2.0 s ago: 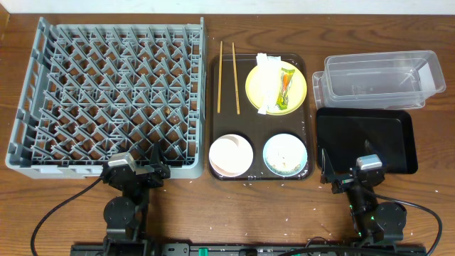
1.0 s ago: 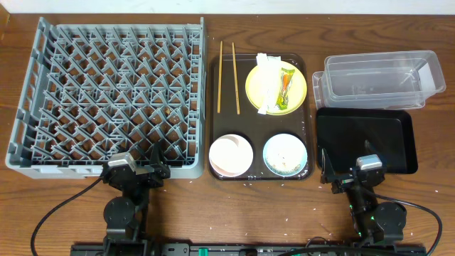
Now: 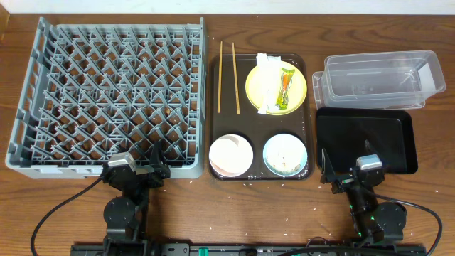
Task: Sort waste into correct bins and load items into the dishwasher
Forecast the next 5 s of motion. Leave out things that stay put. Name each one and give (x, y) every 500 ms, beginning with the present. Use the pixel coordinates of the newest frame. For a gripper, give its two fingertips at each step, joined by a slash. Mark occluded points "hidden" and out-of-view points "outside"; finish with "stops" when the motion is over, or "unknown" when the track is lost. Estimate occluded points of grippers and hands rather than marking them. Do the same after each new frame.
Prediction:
white paper napkin: (269, 82) (269, 82) (269, 82) (269, 82) (269, 82) (269, 82) (269, 82) (269, 82) (270, 72) (299, 65) (365, 85)
robot's left gripper: (124, 149)/(155, 143) (124, 149)/(155, 143) (124, 149)/(155, 143) (125, 149)/(157, 143) (137, 140)/(168, 140) (139, 115)/(171, 111) (148, 126)/(180, 122) (147, 130)/(180, 126) stops
robot's right gripper: (324, 150)/(363, 142) (324, 150)/(363, 142) (324, 149)/(363, 142) (313, 155)/(350, 142) (314, 147)/(348, 135) (304, 104)/(333, 98) (280, 103)/(308, 98) (263, 95)/(280, 92) (264, 92)/(264, 92) (332, 67)/(332, 67) (328, 44)/(351, 64)

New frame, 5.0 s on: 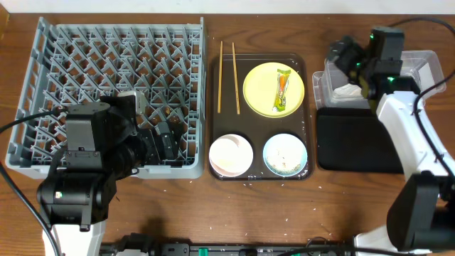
green and orange snack wrapper: (282, 90) (282, 90) (279, 87) (349, 83) hidden (350, 87) hidden hidden hidden (350, 87) hidden
white cup: (227, 153) (227, 153) (227, 153) (227, 153) (227, 153) (227, 153) (235, 130) (248, 92) (233, 116) (227, 121) (208, 119)
robot's left gripper: (147, 131)/(180, 128) (147, 131)/(180, 128) (147, 133)/(180, 129) (147, 133)/(180, 129) (147, 130)/(180, 127) (147, 127)/(180, 123) (147, 128)/(180, 124) (173, 107)/(200, 108) (206, 111)/(222, 119) (219, 119)/(228, 127) (192, 123)/(209, 124)
robot's right gripper: (328, 44)/(351, 64) (272, 93)/(289, 93) (280, 92)/(280, 92) (355, 70)/(355, 70) (332, 63)/(349, 75) (241, 130)/(255, 120) (239, 149)/(239, 149) (258, 84)/(258, 84) (236, 104)/(236, 104) (224, 110)/(224, 110) (257, 82)/(263, 71)

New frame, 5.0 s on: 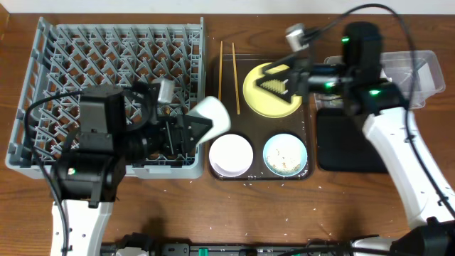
white cup: (208, 119) (124, 134) (131, 144) (140, 149) (140, 149) (140, 149) hidden hidden hidden hidden hidden
light blue bowl: (285, 154) (285, 154) (285, 154) (285, 154) (285, 154) (287, 154) (296, 148) (317, 125) (345, 121) stops
rice and food scraps: (285, 156) (285, 156) (285, 156) (285, 156) (285, 156) (287, 156) (297, 151) (320, 130) (356, 142) stops
robot's left gripper: (192, 123)/(209, 124) (99, 149)/(122, 134) (112, 150)/(138, 135) (120, 149)/(148, 131) (132, 137)/(166, 131) (139, 141)/(172, 138) (140, 138)/(173, 134) (141, 137)/(173, 132) stops
robot's right gripper: (257, 82)/(263, 71) (262, 113)/(280, 108) (254, 119)/(274, 111) (254, 120)/(274, 113) (235, 137)/(249, 130) (261, 144)/(271, 142) (273, 155)/(273, 155) (290, 122)/(290, 122) (343, 114)/(343, 114) (348, 113)/(348, 113) (347, 114)/(347, 114)

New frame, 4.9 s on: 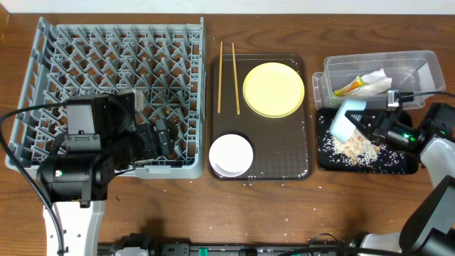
light blue bowl: (347, 119) (346, 119) (339, 122) (322, 124) hidden (351, 105) (350, 108) (341, 111) (331, 114) (297, 134) (283, 142)
robot's left gripper: (144, 135)/(175, 130) (144, 136)/(175, 131) (144, 136)/(175, 131) (142, 134)/(174, 129) (141, 133)/(174, 129) (141, 133)/(174, 129) (141, 133)/(174, 129) (141, 131)/(173, 127) (141, 129)/(173, 125) (168, 114)/(199, 118) (202, 81)/(229, 86)
robot's right gripper: (347, 113)/(347, 113) (345, 114)/(345, 114) (337, 116)/(337, 116) (302, 127)/(302, 127) (263, 155)/(263, 155) (330, 105)/(330, 105) (346, 109)/(346, 109) (347, 105)/(347, 105) (327, 108)/(327, 108) (272, 151)/(276, 149) (285, 125)/(312, 122)

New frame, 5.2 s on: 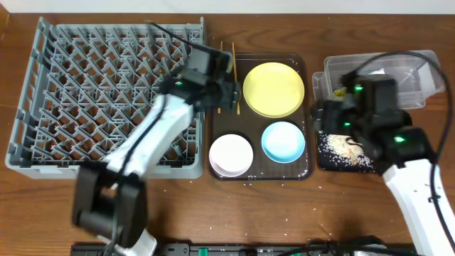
wooden chopstick: (235, 78) (235, 78) (219, 75) (203, 72) (187, 68) (193, 94) stops
wooden chopstick: (220, 77) (220, 77) (220, 77) (220, 77) (220, 77) (220, 77) (220, 77) (220, 77) (234, 77) (217, 83) (200, 90)
robot's left gripper: (216, 90)/(240, 95) (225, 86)/(239, 87) (234, 94)/(238, 95) (233, 81)/(234, 81) (187, 89)/(188, 89) (190, 82)/(198, 82) (221, 89)/(236, 92) (217, 95)/(227, 97) (231, 98)/(232, 98) (192, 76)/(194, 76) (181, 103)/(195, 103)
robot's right gripper: (313, 108)/(342, 112) (322, 108)/(352, 116) (322, 110)/(352, 118) stops

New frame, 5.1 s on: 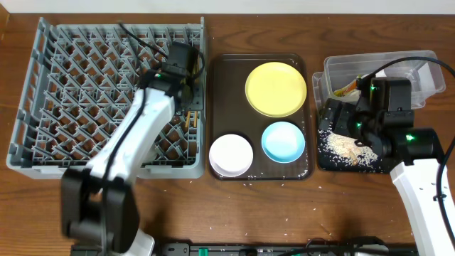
light blue bowl: (283, 142) (283, 142) (280, 142) (270, 127) hidden (134, 104) (147, 109) (155, 118) stops
robot's left gripper: (179, 100)/(196, 100) (234, 100)/(254, 105) (261, 134)/(271, 138) (263, 138)/(264, 138) (153, 87)/(154, 87) (117, 97)/(118, 97) (140, 95)/(144, 98) (160, 106)/(171, 111) (225, 115)/(227, 115) (270, 154)/(271, 155) (242, 135)/(254, 140)
robot's right gripper: (320, 111)/(354, 120) (360, 105)/(390, 126) stops

